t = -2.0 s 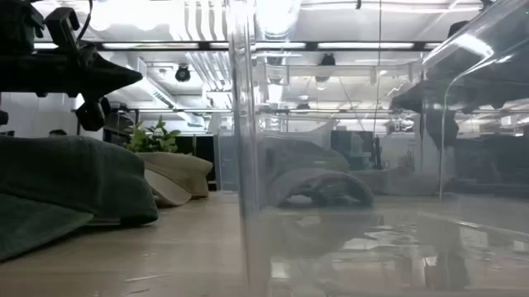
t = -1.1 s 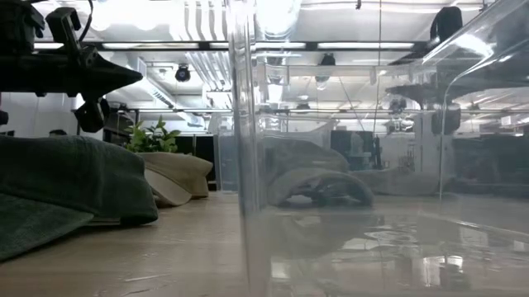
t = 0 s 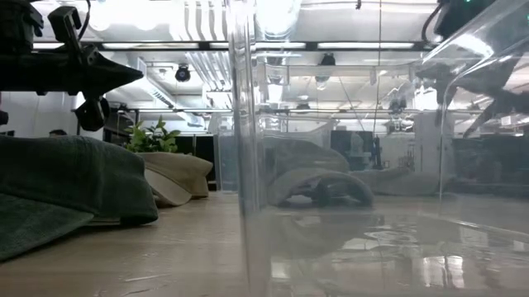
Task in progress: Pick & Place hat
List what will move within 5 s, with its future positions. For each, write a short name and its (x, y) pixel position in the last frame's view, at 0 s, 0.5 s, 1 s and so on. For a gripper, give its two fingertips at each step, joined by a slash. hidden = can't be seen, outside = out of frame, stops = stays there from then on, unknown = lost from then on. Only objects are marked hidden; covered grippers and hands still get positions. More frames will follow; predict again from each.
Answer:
brown cap: (395, 181) (395, 181) (395, 181) (395, 181) (390, 179) (377, 161) (359, 105) (330, 62) (292, 48) (256, 45) (234, 35)
robot's left gripper: (142, 68)/(142, 68) (142, 61)/(142, 61) (142, 60)/(142, 60) (142, 61)/(142, 61) (142, 66)/(142, 66) (142, 66)/(142, 66) (142, 64)/(142, 64) (144, 54)/(144, 54) (153, 29)/(151, 17) (198, 8)/outside (215, 12)/outside
robot's right gripper: (436, 128)/(462, 139) (447, 160)/(472, 172) (442, 172)/(462, 187) (435, 175)/(451, 191) (429, 173)/(430, 174) (401, 129)/(401, 130) (384, 62)/(384, 62) (354, 7)/(354, 7) (304, 23)/(304, 22) (278, 21)/(278, 21) (269, 5)/(269, 5)

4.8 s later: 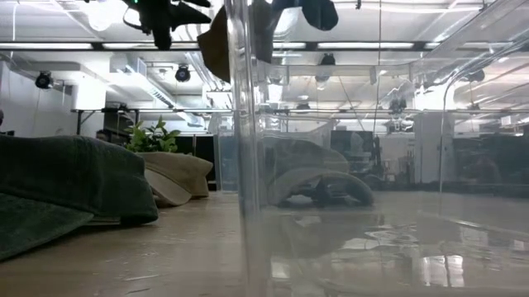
brown cap: (236, 38) (230, 30) (224, 17) (218, 4) hidden hidden hidden hidden hidden hidden hidden
robot's left gripper: (213, 10)/outside (219, 16)/(220, 4) (223, 3)/(223, 3) outside outside outside outside outside outside outside outside
robot's right gripper: (270, 11)/(270, 11) outside outside outside outside outside outside outside outside outside outside

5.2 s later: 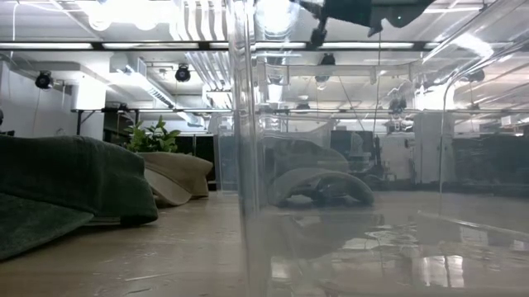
brown cap: hidden (279, 32) (269, 86) (269, 109) (268, 131) (268, 154) (267, 161) (266, 167) stops
clear plastic bin: (387, 155) (387, 155) (387, 155) (376, 154) (365, 153) (354, 153) stops
robot's left gripper: outside outside outside outside outside outside outside outside (182, 14)/(184, 8) (186, 4)/outside (151, 23)/(146, 6)
robot's right gripper: outside (310, 40)/(310, 41) (317, 79)/(317, 80) (306, 101)/(306, 102) (296, 121)/(297, 122) (304, 125)/(316, 137) (297, 79)/(308, 95) (291, 32)/(300, 53) (301, 30)/(311, 51) (324, 6)/(332, 30) (343, 6)/(350, 29)

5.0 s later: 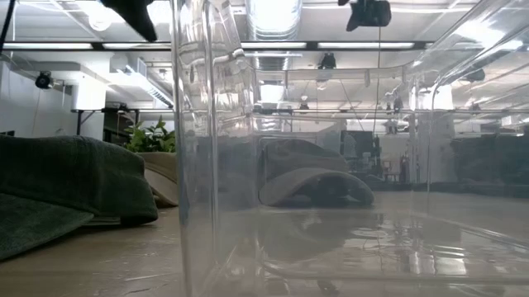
beige cap: (164, 177) (163, 177) (163, 177) (162, 177) (162, 177) (162, 177) (162, 177) (162, 178) (156, 164) (141, 130) (130, 93)
clear plastic bin: (354, 153) (354, 153) (354, 153) (354, 153) (354, 153) (354, 153) (354, 153) (354, 153) (354, 150) (355, 145) (355, 140)
robot's left gripper: (151, 23)/(146, 6) (121, 99)/(112, 98) (110, 147)/(98, 161) (128, 155)/(127, 157) (136, 75)/(136, 75) (136, 75)/(138, 69) (130, 130)/(129, 133) (137, 156)/(131, 171) (138, 158)/(135, 166) (132, 115)/(132, 115) outside
robot's right gripper: (343, 6)/(350, 29) (355, 13)/(360, 36) (354, 11)/(357, 34) (353, 11)/(357, 33) (352, 11)/(355, 33) (350, 11)/(353, 32) (351, 7)/(353, 30) (353, 8)/(354, 30) (353, 6)/(354, 29) (353, 6)/(354, 29) outside/(334, 14)

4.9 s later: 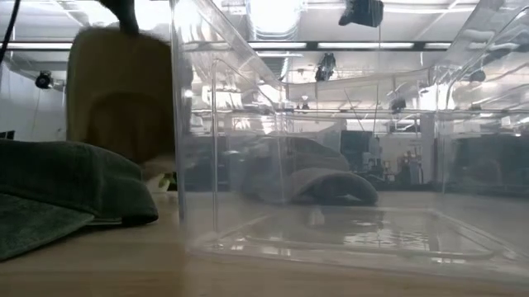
beige cap: (130, 102) (132, 55) (143, 10) (151, 7) (169, 2) hidden hidden hidden hidden hidden hidden
robot's left gripper: (137, 16)/(137, 16) outside outside outside outside outside outside outside outside outside outside
robot's right gripper: outside/(341, 22) outside outside outside outside outside outside outside outside outside outside

